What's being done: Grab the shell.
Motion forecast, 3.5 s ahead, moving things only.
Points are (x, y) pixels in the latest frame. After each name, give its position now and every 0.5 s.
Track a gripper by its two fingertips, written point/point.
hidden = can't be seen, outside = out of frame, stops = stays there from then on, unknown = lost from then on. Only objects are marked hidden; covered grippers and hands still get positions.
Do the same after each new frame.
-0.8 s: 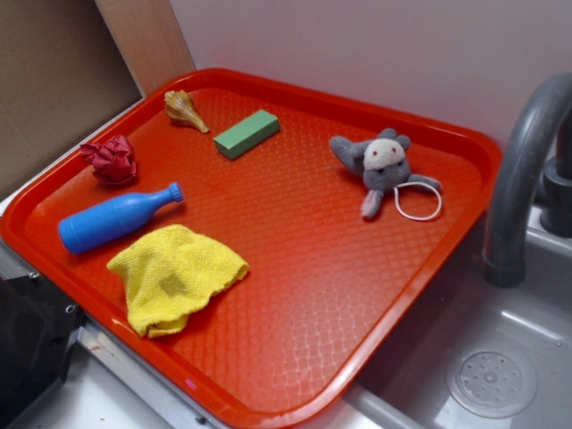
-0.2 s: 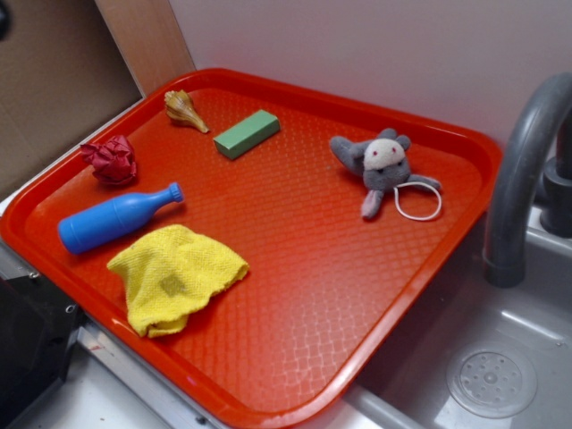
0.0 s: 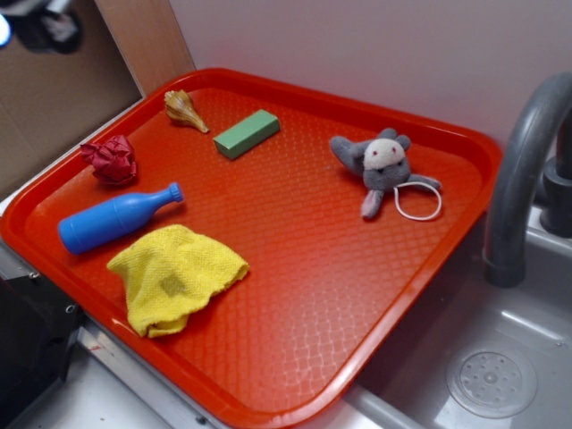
tan seashell: (183, 109) (183, 109) (184, 108) (185, 107) (187, 105) (182, 109) (174, 100) (155, 80)
robot's right gripper: (16, 34)/(73, 36) (96, 39)/(168, 20) (144, 62)/(204, 46) (168, 100)/(223, 88) (176, 112)/(227, 100) (181, 118)/(220, 112) (177, 101)/(220, 106) (172, 73)/(214, 88)

